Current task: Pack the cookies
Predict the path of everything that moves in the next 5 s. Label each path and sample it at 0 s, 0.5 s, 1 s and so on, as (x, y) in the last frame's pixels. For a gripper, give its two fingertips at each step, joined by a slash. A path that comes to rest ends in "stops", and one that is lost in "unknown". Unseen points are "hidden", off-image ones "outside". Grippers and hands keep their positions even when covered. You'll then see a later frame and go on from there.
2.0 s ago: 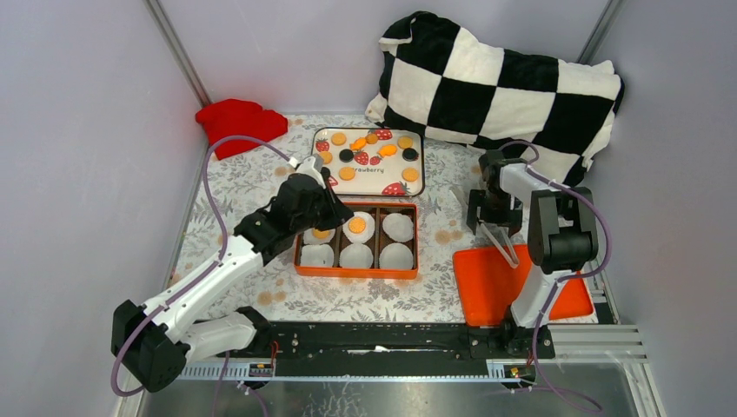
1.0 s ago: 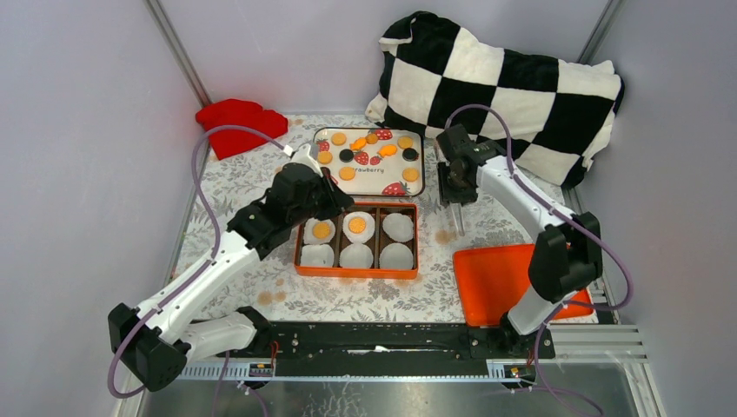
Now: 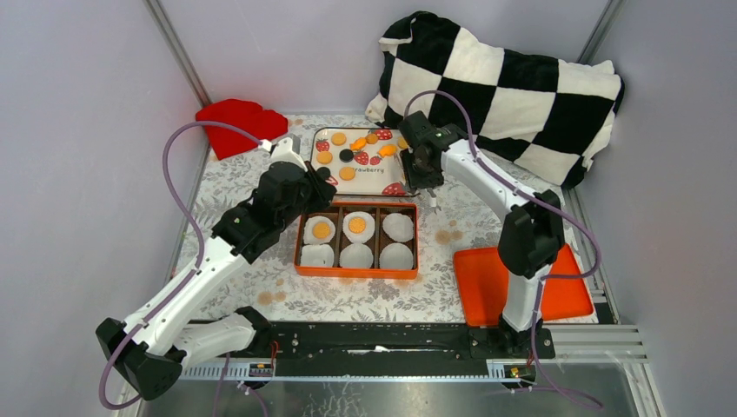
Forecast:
metal tongs: (418, 168) (419, 170) (419, 170) (416, 192) (413, 214) (421, 247) (418, 249) (397, 216) (375, 193) (361, 179) (357, 178)
round orange cookie: hidden hidden hidden hidden (389, 191) (399, 224) hidden hidden hidden (402, 234) (402, 234)
robot's left gripper: (334, 188)/(335, 188) (329, 188)/(330, 188) (328, 191)/(329, 191) (328, 193)/(328, 193) (324, 191)/(324, 191) (329, 194)/(330, 193) (331, 195)/(331, 194) (330, 194)/(331, 193) (308, 182)/(309, 181) (302, 182)/(304, 181) (306, 189)/(307, 188)
robot's right gripper: (414, 192)/(427, 189) (417, 201)/(431, 198) (416, 202)/(433, 198) (422, 201)/(432, 199) (411, 226)/(423, 222) (426, 270)/(437, 266) (420, 265)/(436, 260) (402, 239)/(417, 234) (369, 209)/(382, 203) (367, 198)/(380, 192) (362, 198)/(376, 192)

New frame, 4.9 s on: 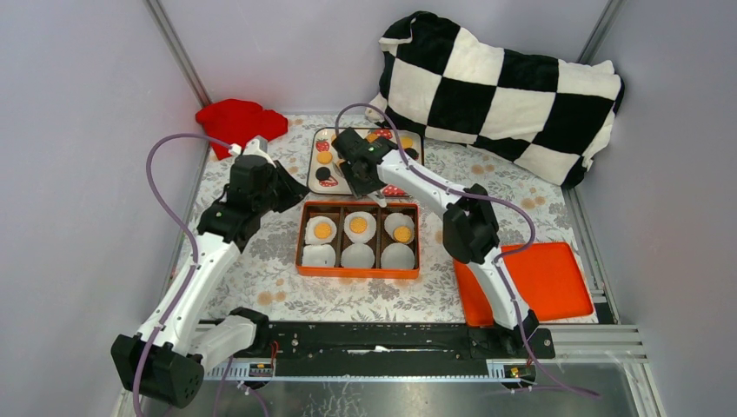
metal tongs: (357, 177) (358, 184) (355, 223) (352, 263) (348, 245) (346, 217) (343, 190) (344, 187) (348, 187) (359, 196) (369, 225)
round orange cookie: (344, 164) (344, 166) (331, 206) (317, 246) (316, 254) stops
round black cookie: (322, 174) (322, 174) (322, 174) (322, 174) hidden hidden hidden hidden (330, 172) (340, 174) hidden
robot's left gripper: (306, 189)/(308, 189) (305, 189)/(306, 188) (302, 189)/(303, 188) (304, 188)/(305, 188) (302, 187)/(304, 187) (304, 188)/(306, 187) (302, 187)/(303, 186) (289, 178)/(291, 177) (288, 179)/(290, 178) (291, 180)/(293, 179) (299, 185)/(301, 185)
robot's right gripper: (362, 196)/(376, 189) (366, 198)/(373, 195) (364, 214)/(374, 208) (360, 277)/(368, 269) (354, 283)/(366, 271) (347, 257)/(358, 247) (349, 201)/(360, 194) (346, 206)/(359, 196) (351, 200)/(356, 197) (371, 189)/(380, 184) (389, 270)/(398, 263)

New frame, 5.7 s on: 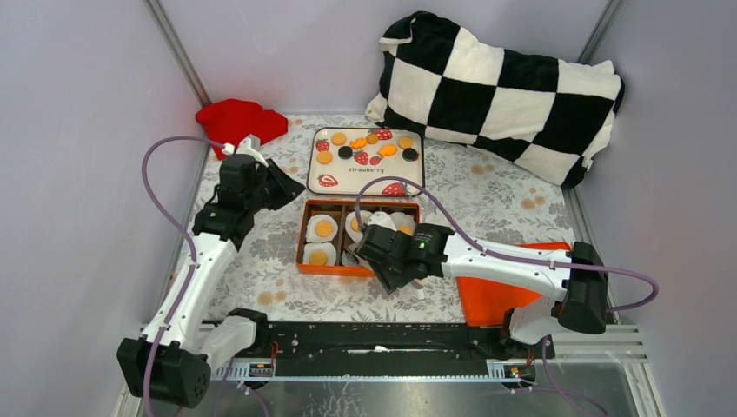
metal tongs: (383, 267) (373, 228) (363, 189) (358, 170) (366, 170) (392, 193) (417, 250) (422, 262) (422, 259) (428, 252) (438, 214)
round black cookie: (344, 152) hidden hidden hidden hidden (376, 168) (394, 231) (394, 244) stops
robot's right gripper: (387, 283)/(402, 273) (370, 225)/(385, 217) (367, 200)/(377, 194) (360, 183)/(372, 177) (368, 189)/(372, 186) (400, 195)/(409, 191) (427, 278)/(436, 274) (424, 283)/(433, 279) (417, 277)/(431, 272) (426, 272)/(431, 270) (450, 232)/(456, 231)

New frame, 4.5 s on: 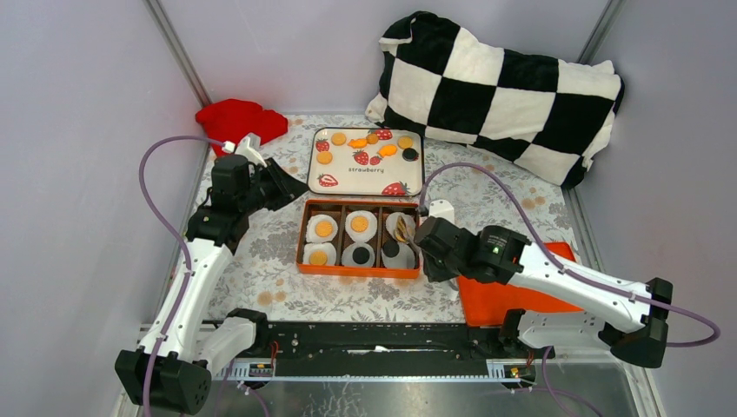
metal tongs: (428, 251) (438, 211) (438, 177) stops
orange box lid: (522, 283) (522, 283) (522, 283) (522, 283) (522, 283) (522, 283) (513, 279) (485, 261) (462, 246) (459, 243) (458, 238)
robot's left gripper: (305, 187)/(308, 185) (308, 185)/(308, 185) (308, 188)/(308, 188) (310, 189)/(310, 189) (313, 188)/(313, 188) (338, 187)/(338, 187) (356, 194)/(362, 192) (395, 214)/(407, 212) (408, 224)/(419, 222) (420, 234)/(421, 234) (419, 236)/(420, 235)
robot's right gripper: (426, 270)/(432, 268) (451, 230)/(457, 229) (441, 196)/(446, 196) (432, 196)/(452, 193) (444, 215)/(463, 215) (449, 283)/(464, 284) (454, 279)/(454, 279) (427, 262)/(427, 262) (407, 253)/(407, 253) (405, 259)/(405, 259) (395, 246)/(414, 234)

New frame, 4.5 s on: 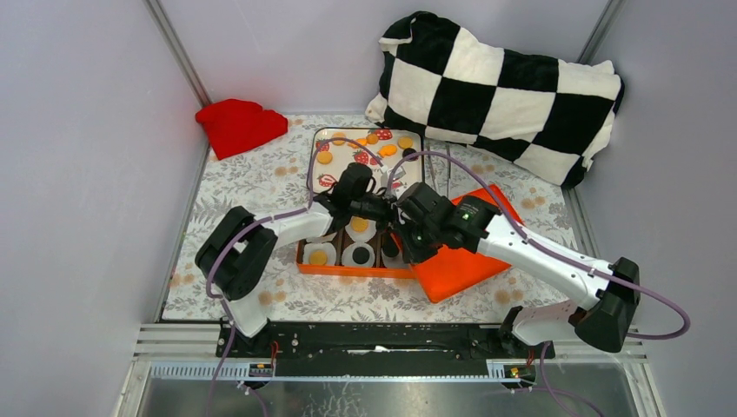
orange box lid: (459, 243) (458, 238) (457, 234) (447, 228) (429, 219) (398, 208) (349, 198) (335, 212) (336, 228) (346, 226) (356, 224)
robot's left gripper: (419, 236)/(420, 235) (417, 238)/(419, 238) (426, 210)/(428, 209) (417, 213)/(420, 212) (400, 178)/(413, 173) (312, 131)/(312, 131) (282, 149)/(282, 149) (277, 167)/(277, 167) (282, 176)/(282, 176) (294, 189)/(294, 189) (313, 215)/(313, 215)
robot's right gripper: (405, 259)/(405, 259) (396, 245)/(415, 233) (401, 257)/(415, 247) (423, 247)/(426, 245) (428, 245)/(432, 244) (403, 211)/(408, 210) (367, 213)/(370, 211) (365, 208)/(366, 208) (370, 226)/(372, 227) (385, 225)/(387, 226) (396, 225)/(398, 226)

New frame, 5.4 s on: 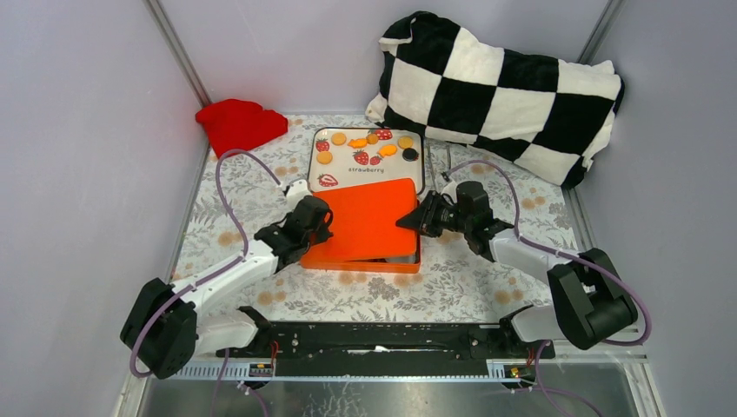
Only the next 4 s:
orange box lid: (362, 221) (367, 229) (367, 229) (365, 229) (366, 227) (379, 227) stops
orange box with paper cups: (362, 236) (366, 234) (367, 234) (365, 234) (366, 232) (379, 231) stops
robot's left gripper: (327, 228)/(327, 228) (338, 229)/(338, 229) (317, 212)/(317, 212) (284, 244)/(284, 244) (296, 231)/(296, 231) (311, 235)/(311, 235) (312, 236)/(312, 236) (295, 211)/(295, 211) (286, 212)/(286, 212)
robot's right gripper: (399, 223)/(402, 225) (418, 219)/(436, 228) (440, 222)/(441, 222) (434, 231)/(435, 231) (421, 229)/(421, 229) (437, 191)/(437, 191) (430, 227)/(430, 227) (427, 193)/(432, 193) (435, 187)/(452, 188)

